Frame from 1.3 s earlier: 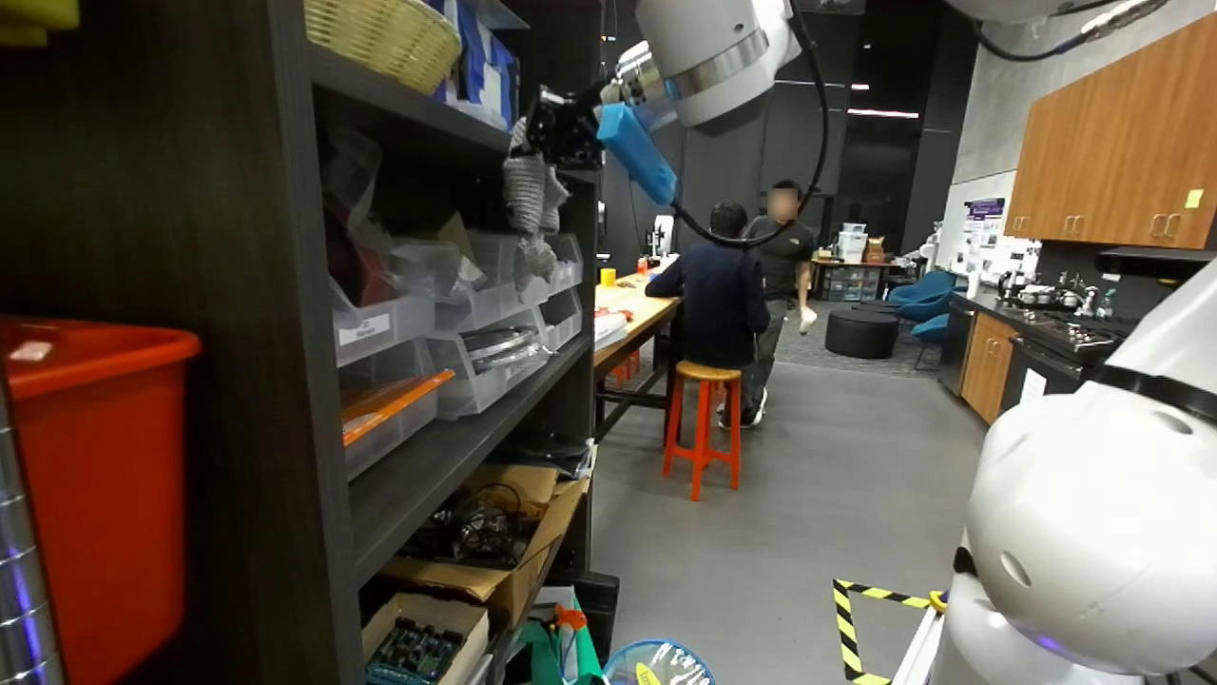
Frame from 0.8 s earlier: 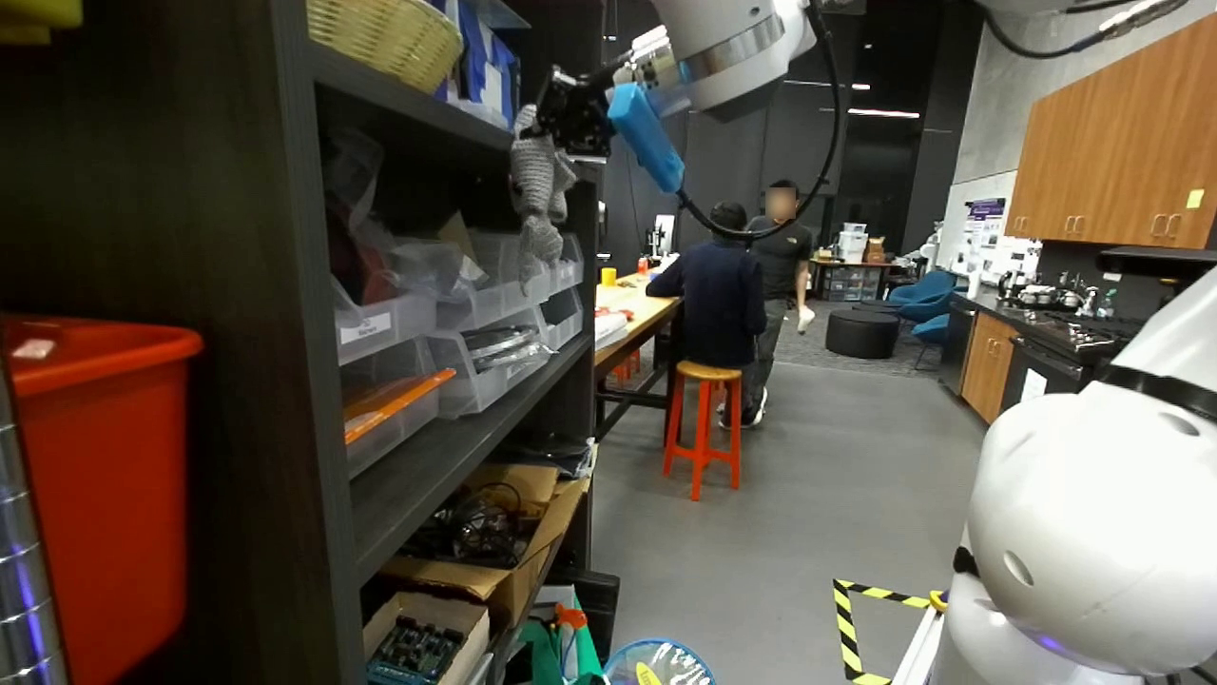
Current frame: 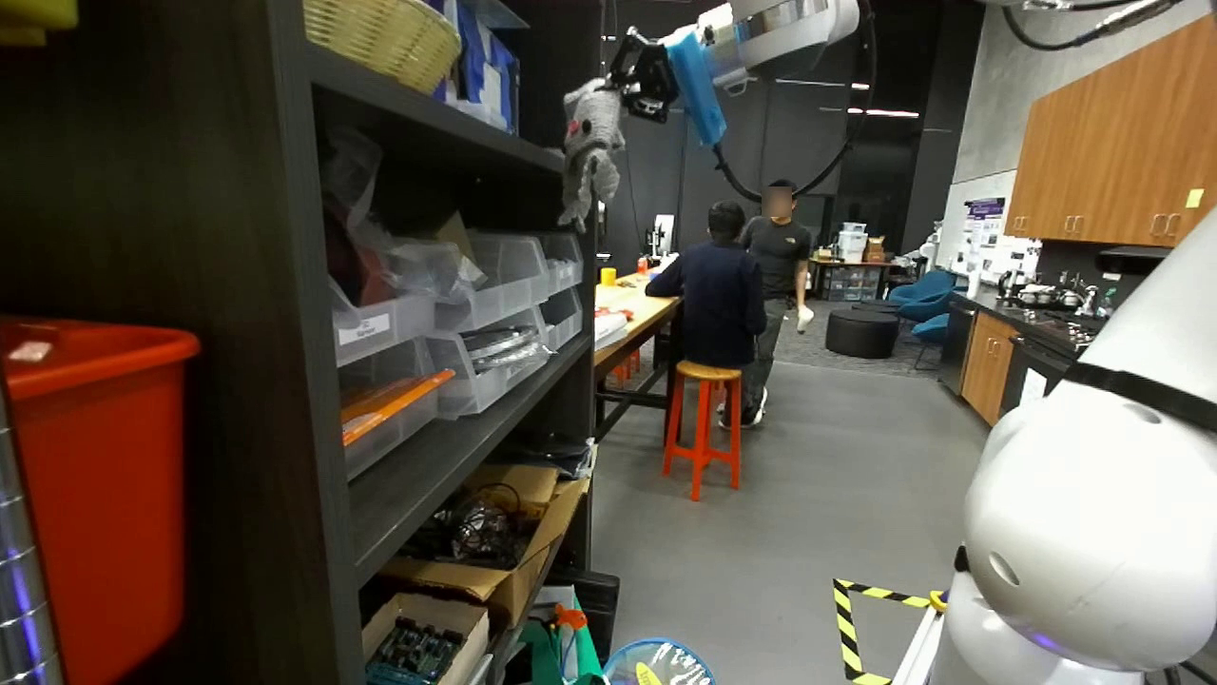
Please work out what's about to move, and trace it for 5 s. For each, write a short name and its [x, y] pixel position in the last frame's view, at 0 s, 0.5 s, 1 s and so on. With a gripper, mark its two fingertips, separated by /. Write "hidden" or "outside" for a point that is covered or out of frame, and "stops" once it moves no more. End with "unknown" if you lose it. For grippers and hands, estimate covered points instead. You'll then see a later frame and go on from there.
gray knitted plush toy: [591, 147] [595, 153] [600, 160] [601, 168] [594, 181] [588, 179] [581, 176] [573, 172] [565, 167] [557, 164] [557, 176]
gripper: [595, 105]/[593, 99] [625, 102]/[623, 96] [629, 112]/[627, 107] [602, 131]/[599, 126] [587, 143]/[584, 138] [574, 150]/[571, 145] [554, 149]/[551, 144] [545, 145]/[541, 141] stops

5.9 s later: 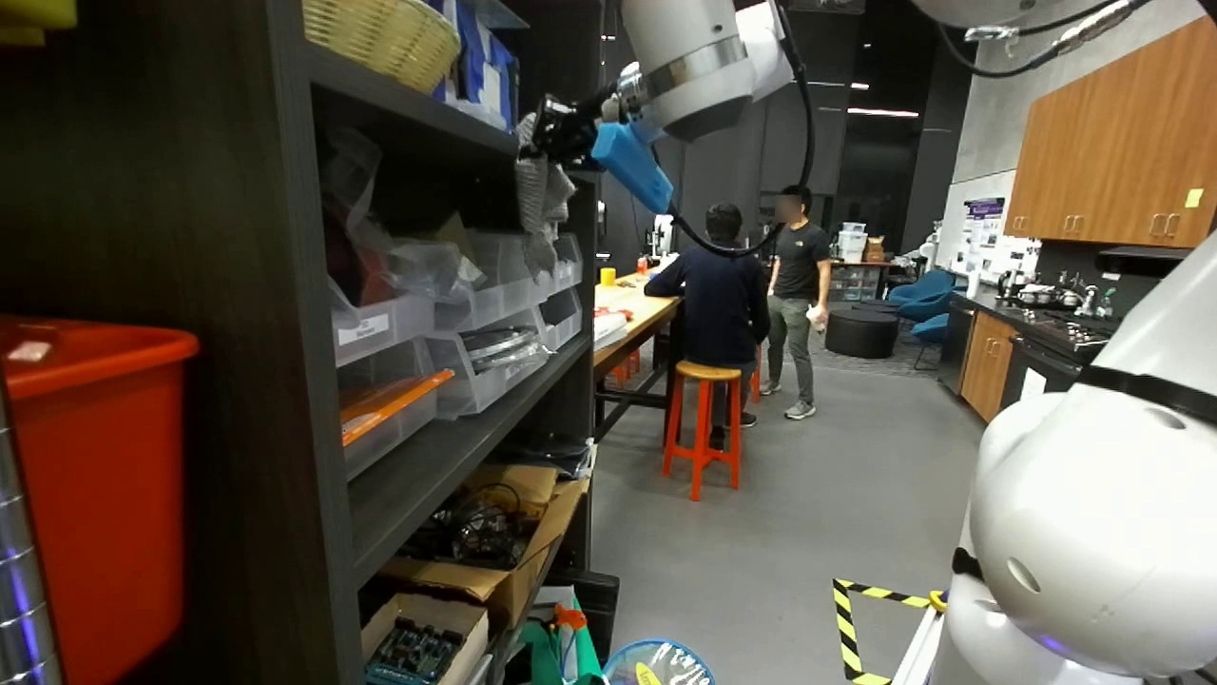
gray knitted plush toy: [540, 194] [569, 187] [597, 181] [615, 174] [591, 168] [577, 173] [575, 177] [570, 172] [564, 172] [560, 186] [549, 207]
gripper: [523, 165]/[519, 161] [511, 174]/[506, 169] [560, 153]/[557, 148] [628, 132]/[626, 126] [606, 122]/[604, 117] [579, 135]/[577, 129] [569, 144]/[566, 139] [551, 142]/[548, 137] [547, 142]/[543, 137] [551, 157]/[547, 153] [540, 174]/[535, 170]

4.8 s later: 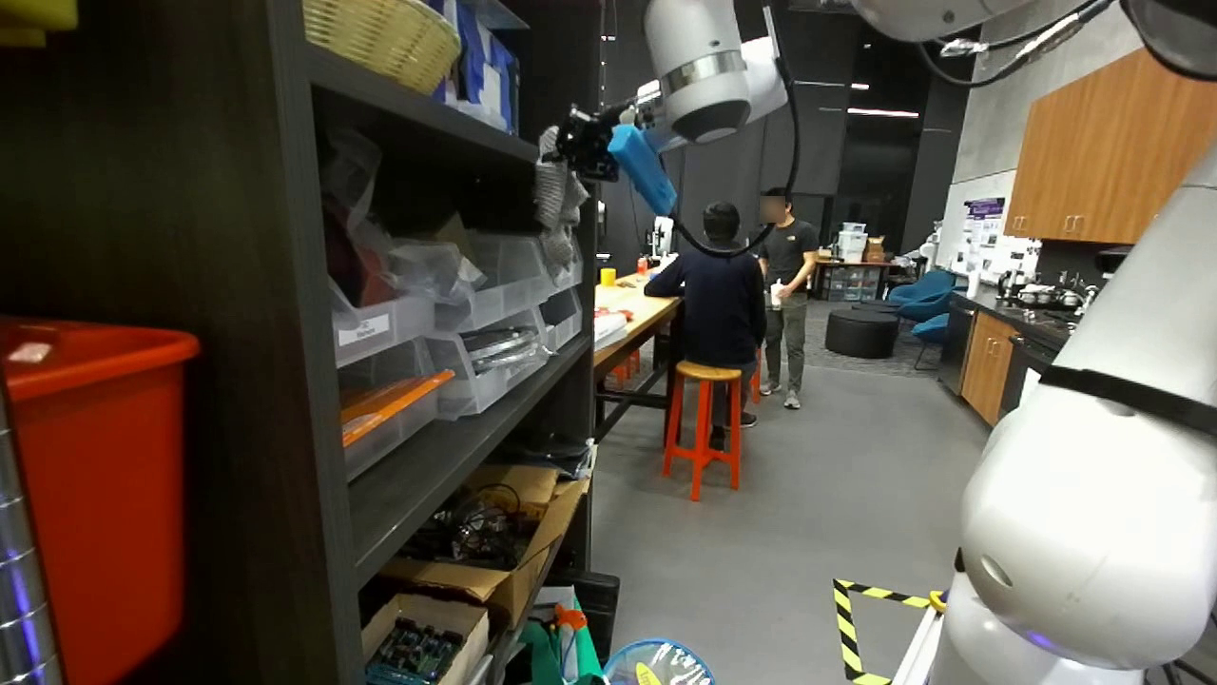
gray knitted plush toy: [557, 198] [538, 221] [529, 234] [557, 206] [570, 181] [582, 156] [586, 154] [581, 173] [578, 185] stops
gripper: [545, 169]/[541, 165] [528, 183]/[524, 179] [524, 196]/[520, 192] [558, 160]/[554, 155] [594, 115]/[590, 109] [599, 95]/[596, 90] [598, 111]/[595, 106] [583, 136]/[579, 131] [568, 147]/[564, 142] [565, 154]/[561, 150] [567, 163]/[563, 160]

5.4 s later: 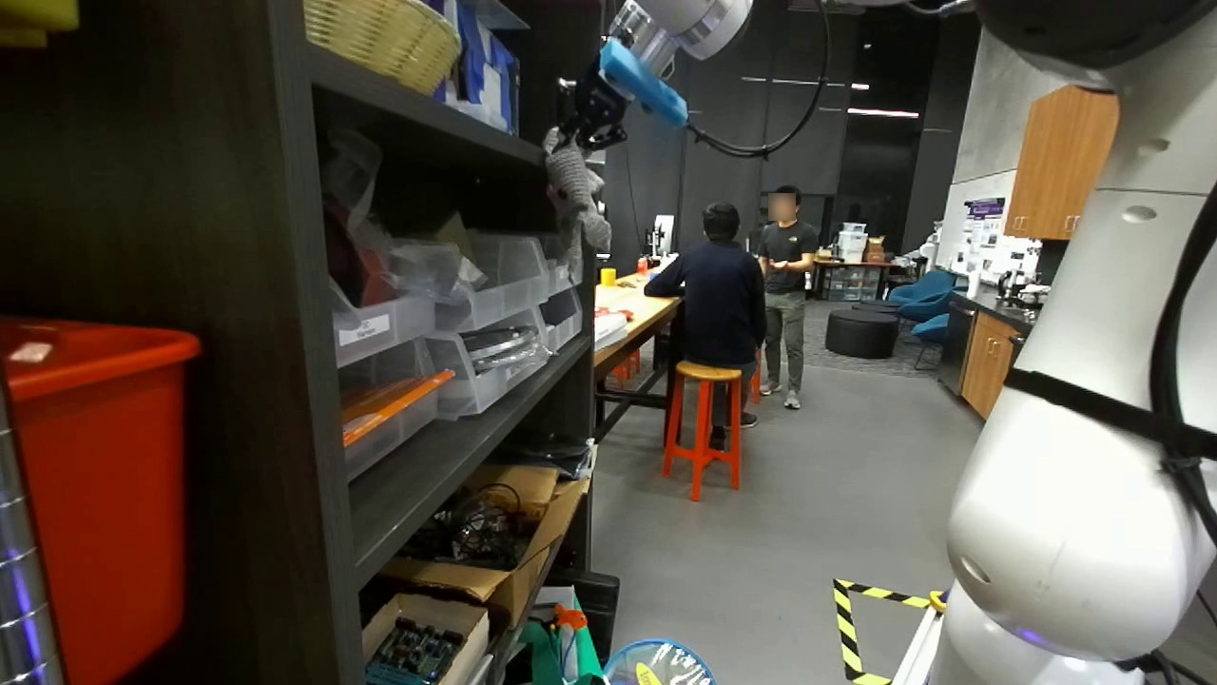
gray knitted plush toy: [576, 196] [563, 209] [549, 222] [542, 225] [572, 198] [592, 175] [567, 176] [552, 185] [538, 198] [524, 211] [504, 218]
gripper: [560, 163]/[554, 159] [548, 171]/[543, 167] [537, 179]/[531, 176] [528, 188]/[522, 185] [559, 168]/[554, 164] [595, 131]/[591, 126] [558, 132]/[553, 127] [534, 149]/[529, 144] [524, 163]/[519, 158] [512, 164]/[507, 160] [491, 166]/[485, 162]

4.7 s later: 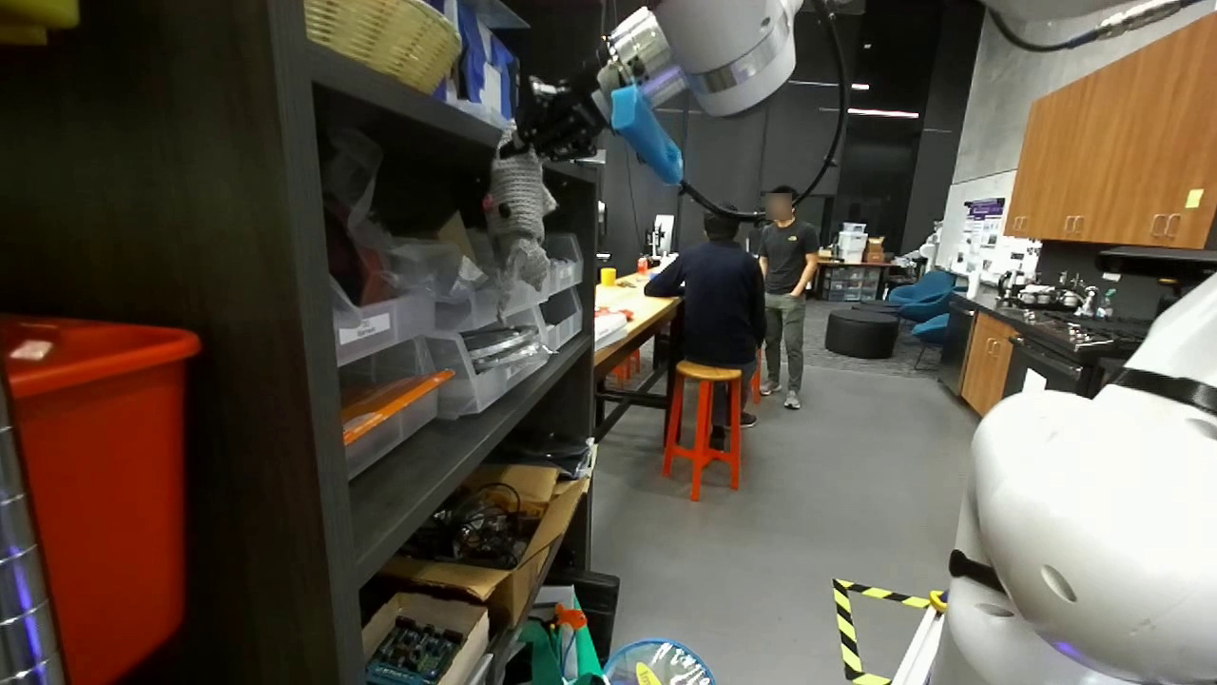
gray knitted plush toy: [519, 215] [497, 220] [493, 213] [535, 158] [554, 155] [559, 176] [569, 176] [586, 168] [606, 166] [603, 173] [596, 181]
gripper: [507, 165]/[501, 162] [484, 166]/[478, 163] [480, 162]/[474, 159] [536, 113]/[531, 109] [557, 100]/[552, 95] [549, 139]/[545, 134] [560, 129]/[556, 125] [589, 127]/[585, 122] [613, 125]/[610, 120] [600, 140]/[597, 135] [578, 148]/[575, 143]

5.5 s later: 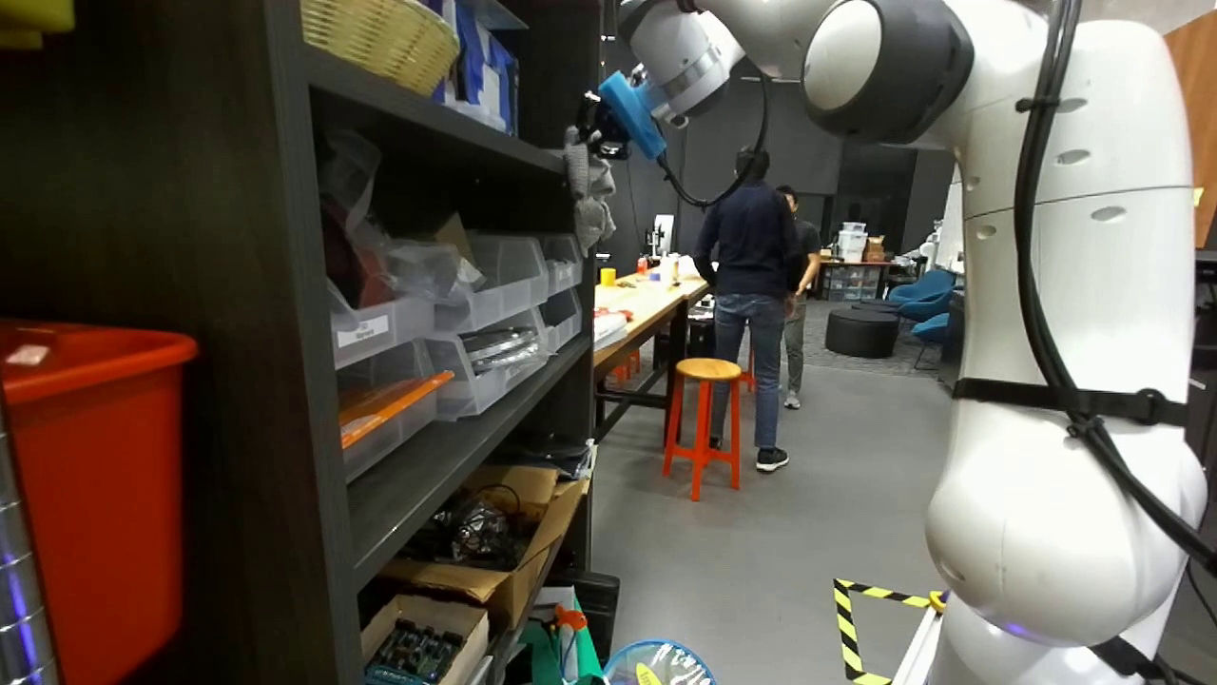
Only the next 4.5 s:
gray knitted plush toy: [590, 188] [577, 205] [566, 211] [555, 210] [551, 194] [548, 175] [546, 156] [553, 94] [540, 70] [525, 76]
gripper: [573, 157]/[570, 152] [572, 171]/[568, 167] [560, 173]/[556, 168] [550, 167]/[546, 163] [534, 167]/[530, 163] [525, 168]/[520, 163] [541, 108]/[536, 103] [559, 41]/[555, 34] [548, 12]/[544, 6] [528, 38]/[524, 31]

